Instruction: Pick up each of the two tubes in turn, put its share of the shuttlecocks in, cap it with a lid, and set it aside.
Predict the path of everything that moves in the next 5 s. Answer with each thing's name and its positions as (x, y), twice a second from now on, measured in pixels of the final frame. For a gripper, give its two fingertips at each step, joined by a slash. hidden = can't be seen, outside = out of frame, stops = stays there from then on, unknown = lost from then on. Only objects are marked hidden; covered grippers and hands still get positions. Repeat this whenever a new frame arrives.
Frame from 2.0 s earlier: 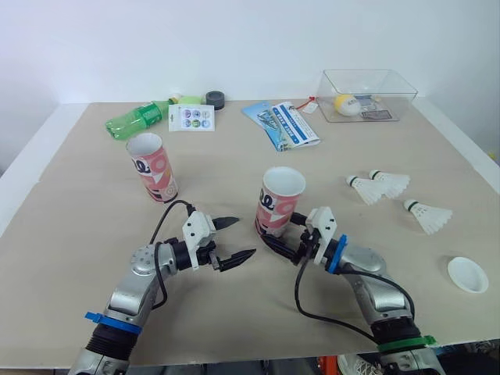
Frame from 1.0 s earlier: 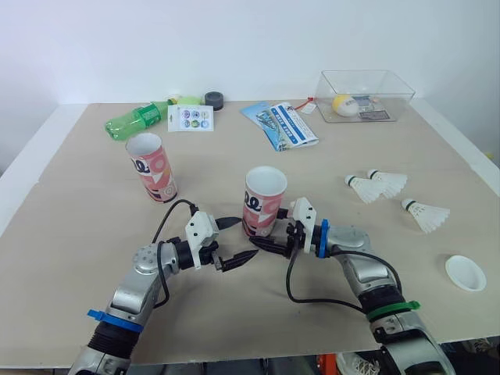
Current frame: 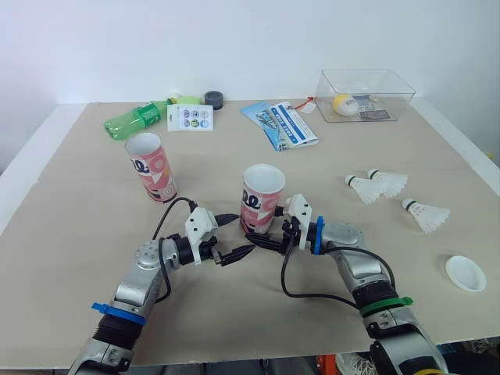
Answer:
pink patterned tube: (261, 200) (275, 192) (330, 166) (453, 160) (491, 177) hidden hidden hidden (497, 244) (497, 247) (497, 248)
left gripper: (240, 216)/(255, 245) (241, 218)/(256, 248) (249, 219)/(262, 252) (266, 221)/(275, 258) (266, 216)/(275, 252) (266, 216)/(275, 253) (266, 216)/(274, 253) (268, 217)/(276, 254) (273, 219)/(280, 257) (279, 225)/(284, 262) (277, 218)/(284, 253)
right gripper: (245, 235)/(259, 211) (255, 226)/(270, 205) (295, 198)/(314, 184) (402, 181)/(426, 175) (449, 200)/(472, 194) (462, 219)/(483, 212) (475, 238)/(495, 229) (479, 246)/(498, 236) (477, 247)/(498, 236) (482, 254)/(498, 240) (410, 246)/(449, 233)

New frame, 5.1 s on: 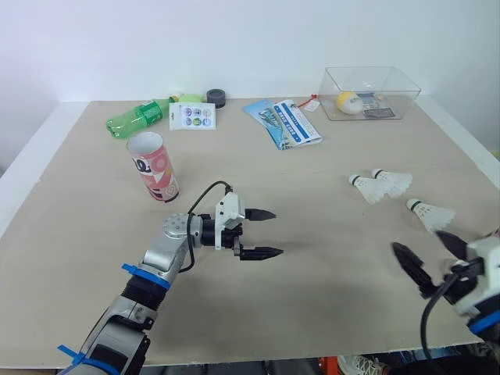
pink patterned tube: (154, 167) (154, 167) (154, 167) (154, 167) (154, 167) (154, 167) (154, 167) (153, 164) (181, 170) (253, 202) (265, 196)
white shuttlecock: (395, 182) (395, 182) (395, 182) (395, 182) (395, 182) (395, 182) (395, 182) (395, 182) (395, 182) hidden (405, 184)
left gripper: (277, 216)/(284, 251) (227, 191)/(250, 217) (144, 205)/(182, 209) (145, 194)/(181, 196) (147, 183)/(180, 184) (149, 181)/(183, 182) (152, 180)/(180, 181) (152, 180)/(179, 180) (172, 186)/(198, 194) (238, 208)/(245, 232) (247, 203)/(253, 226)
right gripper: (392, 243)/(436, 231) (277, 224)/(287, 191) (255, 220)/(259, 188) (257, 216)/(264, 185) (260, 213)/(270, 182) (261, 212)/(271, 180) (261, 210)/(272, 179) (261, 210)/(272, 179) (266, 210)/(276, 179) (316, 191)/(342, 170) (353, 194)/(384, 189)

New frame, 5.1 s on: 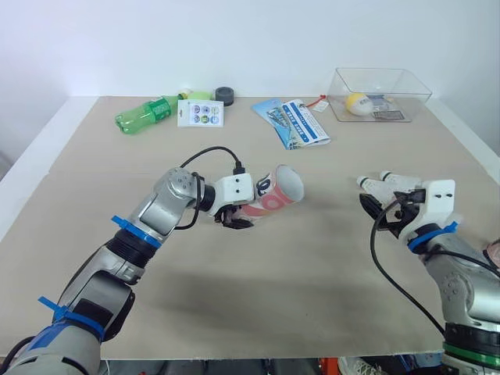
white shuttlecock: (377, 189) (371, 177) (366, 164) (340, 149) (309, 162) hidden hidden hidden hidden hidden hidden
white shuttlecock: (441, 219) hidden hidden (441, 219) (441, 219) (441, 219) (441, 219) (441, 219) (443, 219) (425, 207) (378, 176)
right gripper: (360, 195)/(393, 192) (358, 183)/(381, 181) (355, 172)/(369, 169) (334, 163)/(342, 157) (304, 182)/(309, 161) (324, 195)/(336, 164) (388, 205)/(423, 195) (428, 230)/(466, 223) (420, 223)/(453, 220) (402, 210)/(429, 207) (368, 185)/(387, 181)

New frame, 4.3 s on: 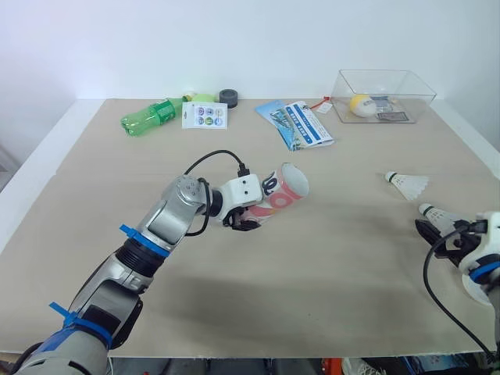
white shuttlecock: (444, 220) (397, 188) (349, 157) (318, 157) (312, 167) hidden hidden hidden hidden hidden hidden
white shuttlecock: (405, 184) hidden hidden hidden (412, 186) (412, 185) (409, 184) (407, 183) (400, 179) (369, 159) (324, 147)
round white lid: (477, 284) (481, 287) (485, 289) (487, 291) (487, 291) (487, 291) hidden hidden hidden hidden (479, 279)
right gripper: (415, 220)/(445, 218) (382, 195)/(403, 191) (348, 171)/(361, 165) (323, 173)/(330, 165) (325, 171)/(336, 150) (342, 161)/(362, 126) (361, 174)/(383, 153) (381, 187)/(404, 181) (389, 186)/(396, 183) (367, 172)/(374, 168) (333, 165)/(338, 149)

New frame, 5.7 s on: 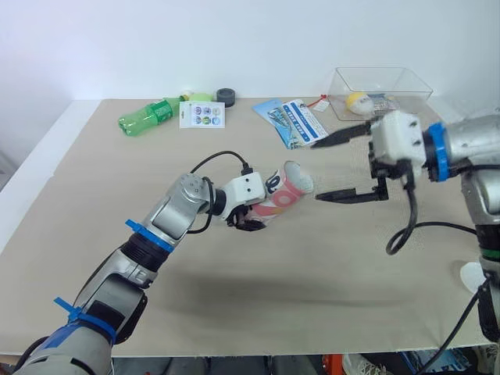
pink patterned tube: (279, 194) (282, 195) (280, 195) (279, 194) (278, 194) (278, 194) (278, 196) (277, 200) (279, 208) (298, 226) (304, 232)
white shuttlecock: (297, 180) (298, 181) hidden hidden hidden hidden (290, 183) (284, 184) (282, 195) (303, 218) (309, 224)
left gripper: (259, 204)/(266, 226) (262, 204)/(270, 226) (261, 204)/(268, 226) (260, 203)/(267, 226) (259, 203)/(266, 225) (259, 203)/(266, 225) (261, 205)/(269, 228) (266, 209)/(276, 232) (273, 216)/(288, 237) (290, 232)/(301, 255) (296, 239)/(306, 263)
right gripper: (315, 197)/(310, 147) (291, 182)/(290, 177) (275, 193)/(273, 189) (270, 197)/(268, 193) (268, 197)/(266, 193) (278, 181)/(276, 177) (298, 156)/(297, 152) (312, 155)/(312, 150) (360, 195)/(370, 187) (420, 254)/(441, 237) (454, 286)/(472, 267)

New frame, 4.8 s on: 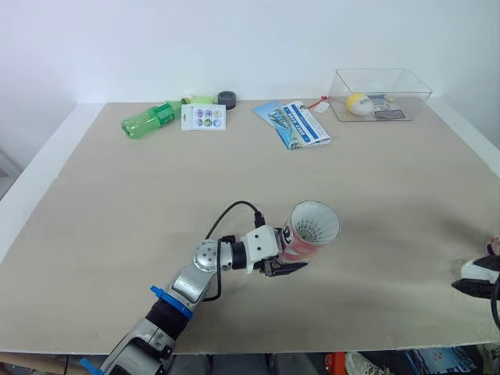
pink patterned tube: (307, 233) (299, 231) (296, 228) (287, 212) (283, 202) (293, 208) stops
white shuttlecock: (312, 225) (304, 222) (300, 219) (291, 202) (286, 187) (296, 193) (295, 193) hidden hidden hidden hidden
round white lid: (479, 279) (479, 278) (470, 269) (424, 221) (343, 148) (306, 169) (295, 182) stops
left gripper: (298, 239)/(309, 263) (292, 238)/(302, 262) (289, 235)/(300, 258) (281, 219)/(293, 242) (278, 210)/(291, 232) (285, 217)/(300, 239) stops
right gripper: (452, 284)/(473, 262) (457, 288)/(470, 275) (457, 282)/(464, 275) (422, 235)/(425, 230) (351, 167)/(353, 162) (320, 186)/(318, 180) (311, 198)/(308, 192) (312, 198)/(309, 192) (314, 198)/(311, 193) (316, 199)/(309, 191) (318, 201)/(305, 187)

